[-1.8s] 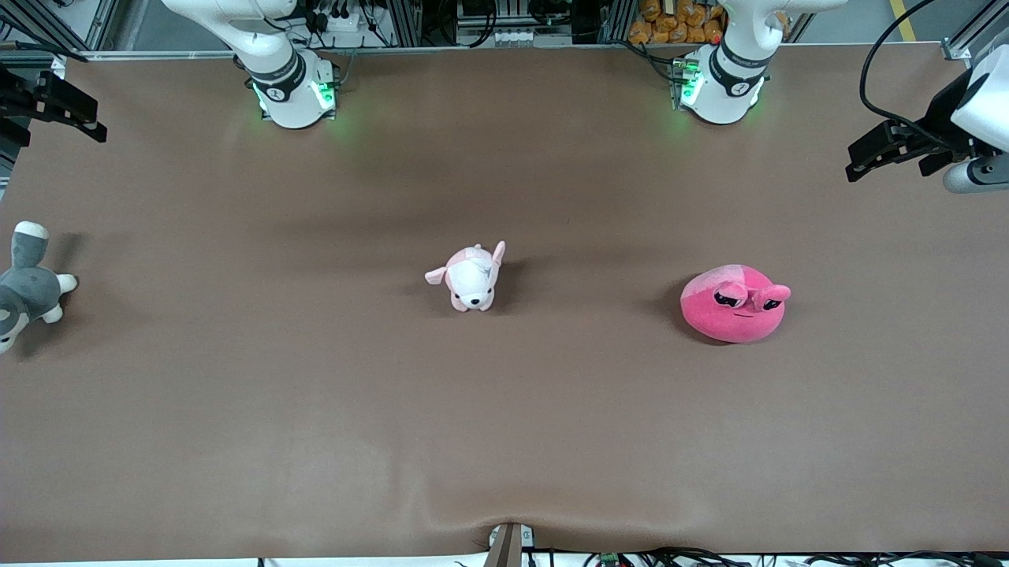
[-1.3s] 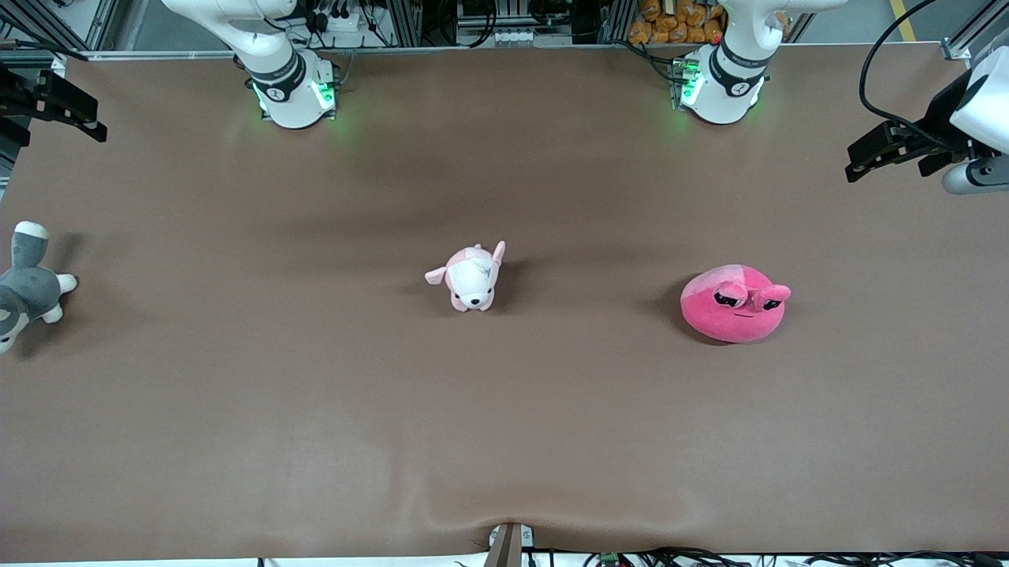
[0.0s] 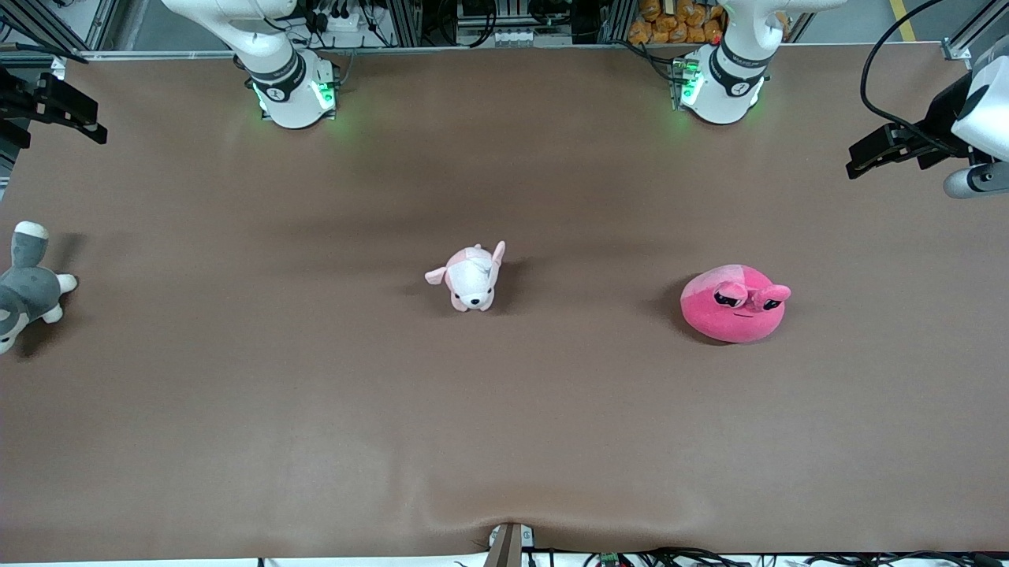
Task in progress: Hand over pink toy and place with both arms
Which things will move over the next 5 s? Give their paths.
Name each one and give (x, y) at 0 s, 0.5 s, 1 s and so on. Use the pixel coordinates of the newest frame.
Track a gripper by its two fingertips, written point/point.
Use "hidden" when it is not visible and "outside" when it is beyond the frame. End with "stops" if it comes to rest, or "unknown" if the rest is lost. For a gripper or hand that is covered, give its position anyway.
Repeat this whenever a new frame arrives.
bright pink round plush toy: (735, 304) (735, 304) (735, 304) (735, 304) (735, 304) (735, 304) (735, 304) (735, 304) (735, 304) (734, 310) (708, 290)
robot's left gripper: (855, 176)/(921, 165) (847, 166)/(912, 156) (839, 172)/(903, 162) (829, 202)/(885, 182) (825, 233)/(856, 189) (809, 279)/(813, 228) (801, 300)/(794, 249) (786, 317)/(776, 270) (770, 309)/(765, 286) (766, 302)/(765, 294) (775, 283)/(774, 277)
robot's right gripper: (32, 142)/(103, 138) (31, 144)/(101, 140) (42, 159)/(111, 155) (62, 196)/(120, 199) (156, 169)/(203, 199) (268, 161)/(297, 207) (413, 199)/(423, 254) (508, 233)/(503, 287) (521, 245)/(513, 298) stops

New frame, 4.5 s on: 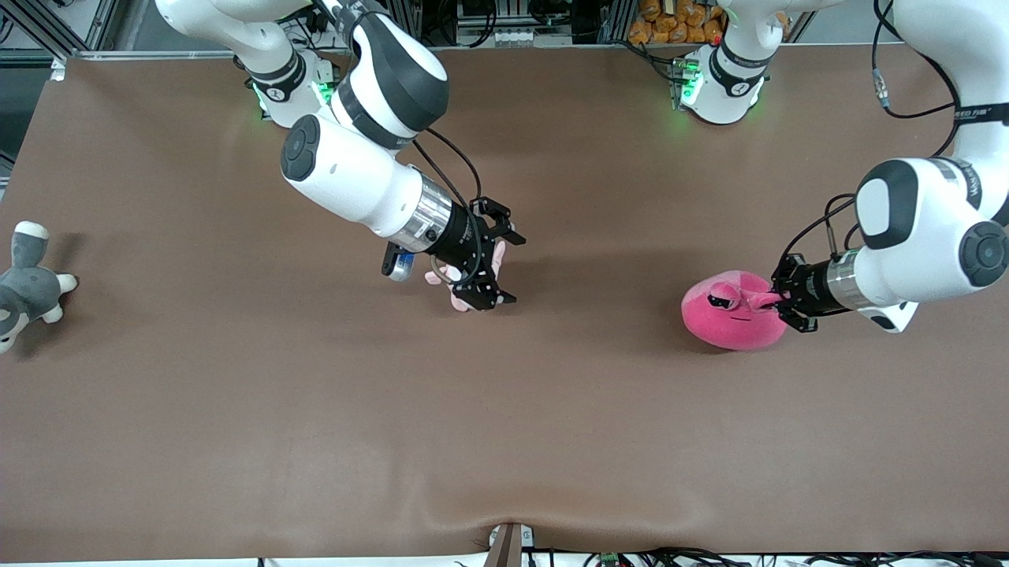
bright pink round plush toy: (735, 310) (709, 291) (683, 271) (654, 253) (611, 241) (569, 230) (551, 229) (533, 229) (508, 233) (360, 289) (239, 299)
robot's left gripper: (766, 302)/(764, 295) (775, 283)/(774, 277) (750, 249)/(749, 243) (672, 220)/(670, 213) (607, 179)/(606, 172) (581, 191)/(579, 184) (541, 199)/(539, 193) (539, 199)/(537, 192) (540, 202)/(537, 192) (582, 224)/(574, 175) (681, 223)/(697, 169)
robot's right gripper: (521, 245)/(512, 299) (521, 246)/(512, 300) (521, 246)/(511, 300) (518, 241)/(510, 295) (503, 204)/(503, 258) (476, 153)/(484, 210) (498, 160)/(501, 221) (496, 186)/(497, 214) (480, 210)/(480, 220) (337, 259)/(336, 268) (165, 271)/(164, 279)

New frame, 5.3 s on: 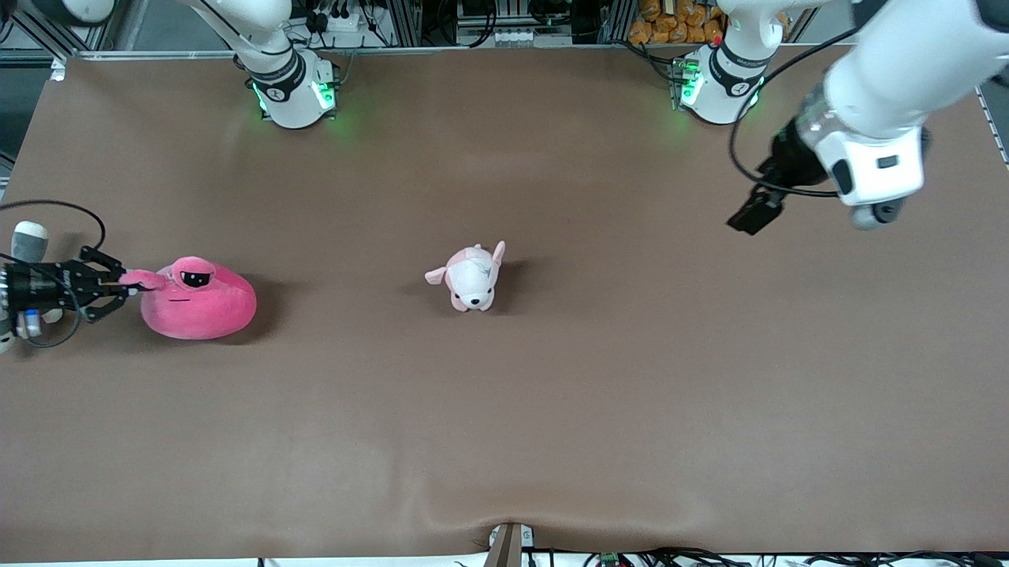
robot's left gripper: (736, 224)/(762, 173) (815, 214)/(860, 177) (848, 211)/(903, 186) (878, 184)/(941, 169) (821, 162)/(885, 154) (817, 154)/(882, 146) (828, 150)/(892, 141) (829, 154)/(892, 144) (832, 154)/(897, 148) (839, 151)/(904, 148) (856, 149)/(924, 144)
robot's right gripper: (151, 279)/(152, 285) (142, 277)/(149, 299) (87, 262)/(130, 297) outside/(69, 132) (49, 132)/(117, 128) (16, 126)/(90, 122) (29, 131)/(102, 126) (19, 129)/(95, 125) stops

